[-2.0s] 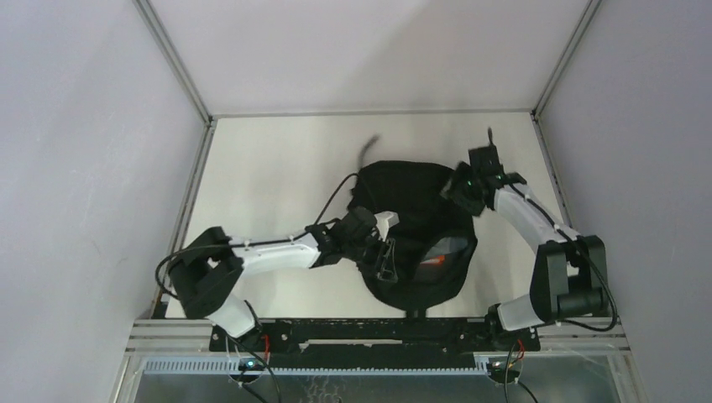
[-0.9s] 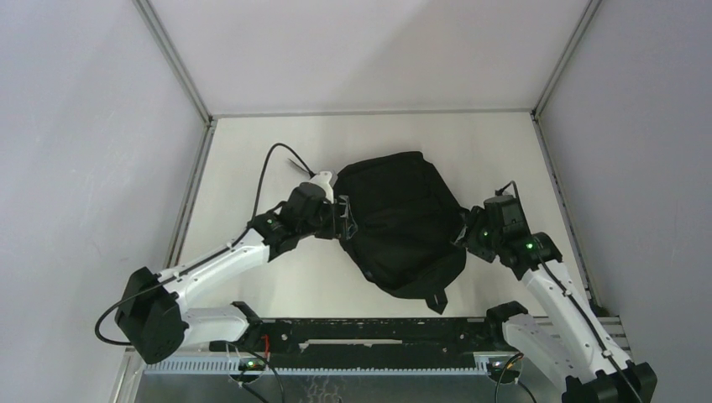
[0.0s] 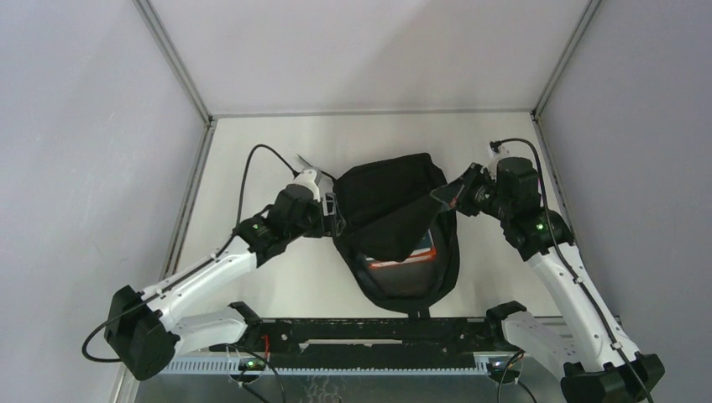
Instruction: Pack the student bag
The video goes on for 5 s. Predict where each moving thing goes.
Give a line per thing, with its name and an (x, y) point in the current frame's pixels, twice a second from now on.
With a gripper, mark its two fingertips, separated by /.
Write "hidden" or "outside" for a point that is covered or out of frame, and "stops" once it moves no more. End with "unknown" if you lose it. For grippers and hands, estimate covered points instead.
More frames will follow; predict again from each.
black backpack: (397, 230) (395, 232) (367, 245) stops
teal book: (409, 237) (408, 238) (378, 253) hidden hidden hidden hidden hidden hidden hidden hidden
orange book: (399, 244) (398, 246) (372, 259) hidden hidden hidden hidden hidden hidden hidden hidden
robot's left gripper: (320, 221)/(343, 221) (320, 214)/(340, 219) (292, 202)/(314, 202) (296, 203)/(317, 204) (338, 223)/(355, 233) (345, 222)/(362, 232) (344, 221)/(362, 231) (353, 229)/(369, 239) (355, 230)/(371, 240) (357, 232)/(373, 242) (360, 237)/(376, 247)
robot's right gripper: (433, 193)/(433, 193) (420, 199)/(420, 199) (367, 232)/(367, 232) (384, 219)/(396, 217) (438, 240)/(446, 244) (414, 258)/(422, 261) (415, 260)/(425, 263) (416, 265)/(424, 268) (416, 267)/(416, 267) (419, 266)/(419, 266) (420, 265)/(423, 266)

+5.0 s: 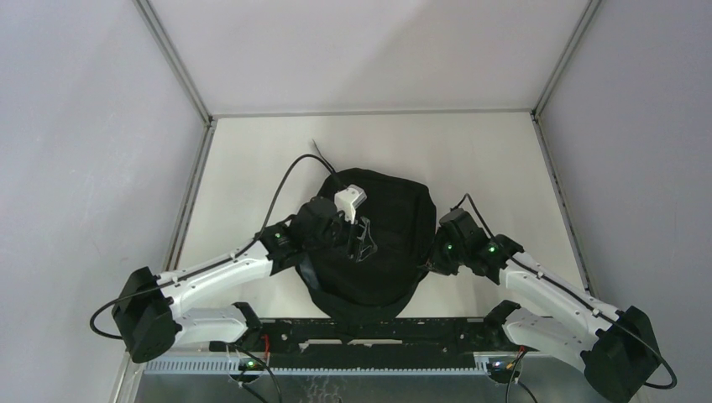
black backpack: (366, 243) (366, 243) (366, 243) (366, 243) (366, 243) (365, 241) (361, 227) (358, 216) stops
robot's left gripper: (360, 237)/(376, 247) (360, 238)/(376, 248) (373, 235)/(389, 247) (379, 227)/(400, 238) (393, 219)/(416, 232) (399, 223)/(399, 223) (392, 186)/(392, 186) (389, 171)/(398, 172) (382, 206)/(395, 211) (374, 266)/(392, 274) (371, 280)/(384, 286)
robot's right gripper: (420, 265)/(423, 266) (422, 265)/(422, 265) (421, 260)/(421, 260) (422, 262)/(422, 262) (423, 262)/(423, 262) (424, 263)/(424, 263) (410, 276)/(410, 276) (381, 291)/(396, 289) (406, 242)/(420, 252) (400, 244)/(415, 255) (400, 244)/(415, 255)

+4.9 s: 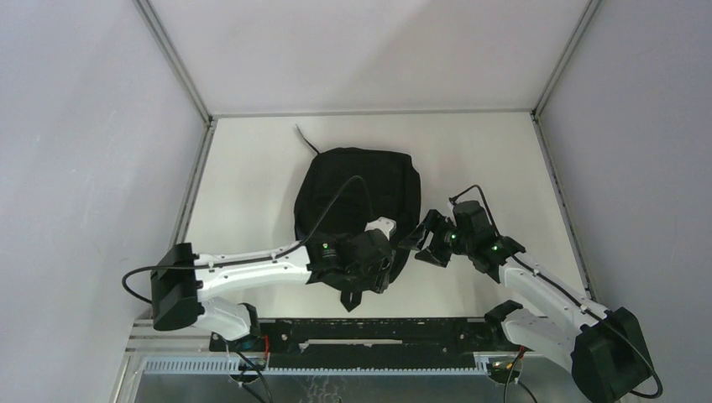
black backpack: (358, 216) (358, 216) (358, 216) (364, 216) (373, 215) (376, 215) (376, 216) (384, 214) stops
robot's left gripper: (372, 278)/(386, 284) (373, 282)/(383, 286) (381, 285)/(382, 285) (384, 276)/(384, 276) (343, 267)/(343, 267) (345, 265)/(345, 265) (362, 277)/(362, 277) (337, 253)/(337, 253) (332, 252)/(332, 252) (334, 249)/(334, 249) (327, 241)/(327, 241)
robot's right gripper: (400, 244)/(415, 255) (401, 247)/(415, 258) (401, 247)/(415, 258) (397, 256)/(397, 256) (430, 241)/(430, 241) (424, 235)/(441, 251) (408, 263)/(410, 266) (438, 249)/(440, 251) (409, 240)/(430, 237) (366, 275)/(383, 247) (375, 257)/(375, 257)

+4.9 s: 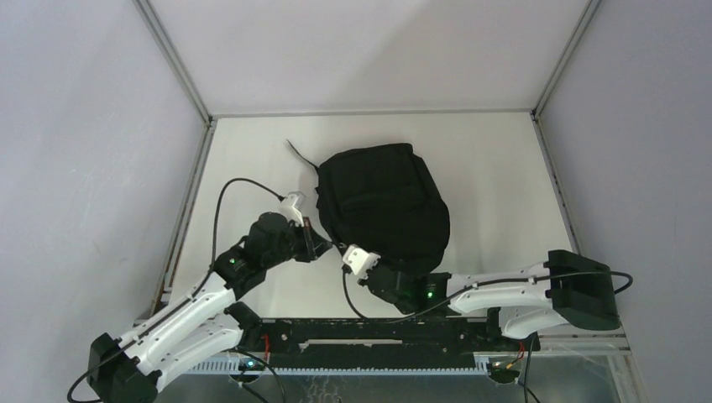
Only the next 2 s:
black backpack: (383, 214) (387, 220) (383, 214) (370, 181) (366, 171)
robot's left gripper: (330, 243)/(330, 243) (318, 231)/(318, 231) (288, 218)/(307, 210) (278, 220)/(301, 213) (266, 232)/(290, 219)
robot's right gripper: (374, 256)/(374, 256) (384, 268)/(384, 268) (386, 256)/(386, 256) (341, 190)/(368, 181) (441, 193)/(471, 201)

